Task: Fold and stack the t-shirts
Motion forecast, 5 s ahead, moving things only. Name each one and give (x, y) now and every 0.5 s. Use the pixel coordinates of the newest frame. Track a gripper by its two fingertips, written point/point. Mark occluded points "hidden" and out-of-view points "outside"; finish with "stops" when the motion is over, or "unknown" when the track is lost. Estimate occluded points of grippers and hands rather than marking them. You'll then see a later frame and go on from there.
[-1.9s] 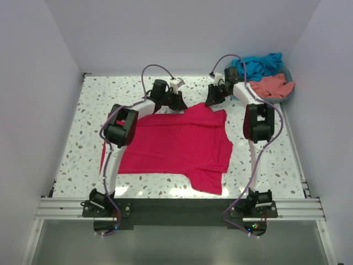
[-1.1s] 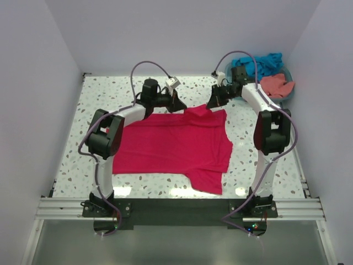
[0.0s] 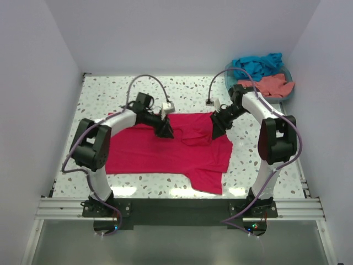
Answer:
red t-shirt: (171, 147) (171, 147) (171, 147) (171, 147) (171, 147) (170, 140) (167, 125) stops
robot's left gripper: (173, 132)/(174, 137) (119, 107)/(123, 109) (115, 128)/(118, 130) (113, 123)/(116, 126) (113, 117)/(117, 119) (111, 112)/(114, 113) (111, 103)/(118, 105) (109, 125)/(114, 130) (110, 133)/(116, 138) (108, 135)/(114, 141) (105, 141)/(106, 148)
robot's right gripper: (212, 139)/(215, 135) (202, 133)/(205, 131) (204, 148)/(206, 145) (202, 144)/(204, 142) (215, 123)/(218, 121) (216, 111)/(219, 109) (207, 105)/(218, 95) (214, 157)/(216, 148) (213, 166)/(215, 157) (211, 161)/(212, 160) (212, 161)/(212, 161)

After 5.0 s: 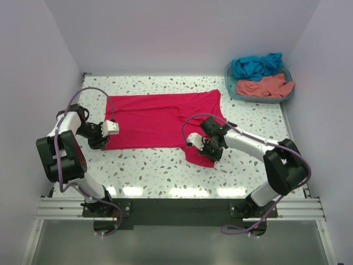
robot's left gripper: (105, 141)/(106, 148) (107, 148)/(106, 153) (107, 151)/(107, 151) (104, 138)/(104, 138) (106, 126)/(106, 126) (108, 122)/(108, 122) (109, 118)/(109, 118) (109, 118)/(109, 118) (106, 114)/(109, 119) (105, 129)/(112, 132) (101, 130)/(108, 132)
robot's right gripper: (212, 161)/(212, 161) (213, 160)/(213, 160) (214, 159)/(214, 159) (215, 145)/(215, 145) (212, 125)/(212, 125) (209, 111)/(209, 111) (211, 109)/(211, 109) (209, 103)/(209, 103) (212, 111)/(215, 102) (220, 129)/(226, 126) (219, 130)/(222, 129)

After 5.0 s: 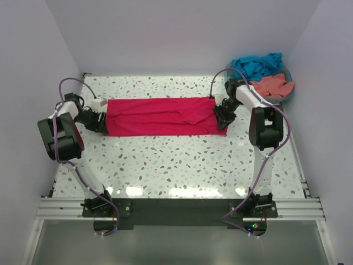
red t-shirt: (165, 116) (166, 118) (166, 122) (167, 128) stops
robot's left gripper: (102, 130)/(108, 132) (106, 135)/(106, 135) (105, 142)/(105, 142) (114, 112)/(119, 117) (186, 125)/(184, 134) (199, 133)/(197, 141) (199, 134)/(199, 135) (196, 125)/(196, 125) (190, 121)/(190, 121) (186, 122)/(186, 122) (179, 116)/(180, 118)
robot's right gripper: (219, 130)/(222, 129) (223, 133)/(223, 133) (228, 140)/(228, 140) (221, 128)/(225, 126) (215, 124)/(220, 123) (215, 124)/(219, 123) (215, 123)/(216, 123) (213, 115)/(213, 115) (210, 111)/(210, 111) (206, 109)/(206, 109) (204, 108)/(209, 107)

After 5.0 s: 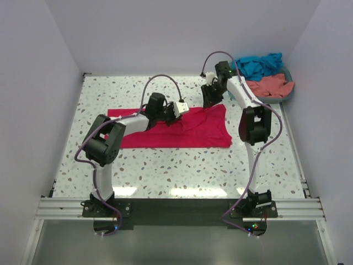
red t-shirt: (167, 128) (167, 128) (167, 127) (156, 125) (160, 124) (169, 127) (184, 141) (186, 144) (186, 142) (180, 130) (180, 125)
robot's left gripper: (181, 116)/(181, 119) (156, 109)/(159, 112) (127, 118)/(130, 121) (117, 133)/(120, 137) (142, 128)/(143, 133) (147, 142)/(147, 145) (193, 164)/(192, 168) (180, 110)/(182, 113) (177, 117)/(179, 117) (168, 103)/(169, 104) (168, 101)/(170, 101)
robot's right gripper: (204, 108)/(208, 107) (213, 116)/(216, 115) (210, 135)/(213, 133) (204, 105)/(207, 101) (198, 89)/(207, 80) (211, 94)/(222, 88) (223, 104)/(233, 99) (214, 106)/(216, 105) (203, 112)/(204, 112) (198, 99)/(200, 97) (194, 91)/(199, 86)

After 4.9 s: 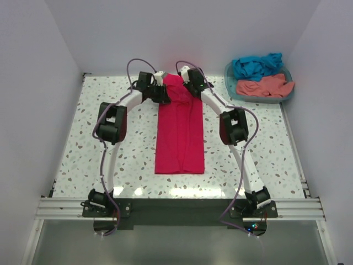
red t-shirt: (180, 125) (180, 124) (180, 124) (180, 124) (180, 124) (180, 124) (180, 121) (180, 117) (180, 111) stops
robot's left gripper: (168, 101)/(170, 102) (158, 77)/(170, 85) (153, 116)/(157, 136) (162, 165)/(159, 176) (161, 166)/(158, 176) (162, 169)/(162, 170) (164, 168)/(164, 168) (165, 140)/(165, 140) (165, 118)/(165, 118) (166, 108)/(166, 109) (161, 98)/(161, 108)
robot's right gripper: (195, 91)/(199, 87) (190, 74)/(203, 62) (200, 123)/(205, 104) (205, 175)/(203, 165) (201, 175)/(199, 168) (197, 168)/(197, 168) (199, 169)/(199, 169) (195, 141)/(195, 141) (194, 120)/(194, 120) (195, 112)/(195, 111) (198, 114)/(198, 106)

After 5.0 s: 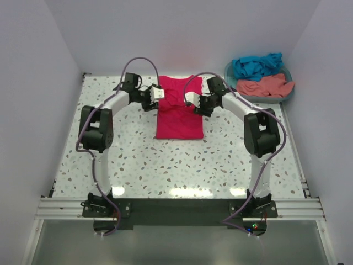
red t-shirt: (180, 109) (180, 109) (180, 109) (180, 109) (180, 108) (180, 107) (181, 137) (182, 145) (181, 142) (179, 149) (177, 161)
robot's left gripper: (158, 98)/(159, 108) (160, 128)/(159, 139) (162, 133)/(161, 143) (161, 136)/(161, 138) (161, 137)/(161, 137) (161, 124)/(161, 125) (162, 160)/(161, 161) (159, 137)/(158, 138) (161, 122)/(161, 123) (162, 129)/(162, 129) (158, 142)/(157, 148)
robot's right gripper: (200, 115)/(200, 107) (198, 138)/(197, 132) (197, 142)/(197, 136) (198, 140)/(197, 131) (199, 137)/(199, 137) (203, 123)/(203, 123) (211, 152)/(211, 152) (205, 138)/(205, 138) (201, 124)/(201, 124) (199, 130)/(199, 129) (198, 151)/(198, 147)

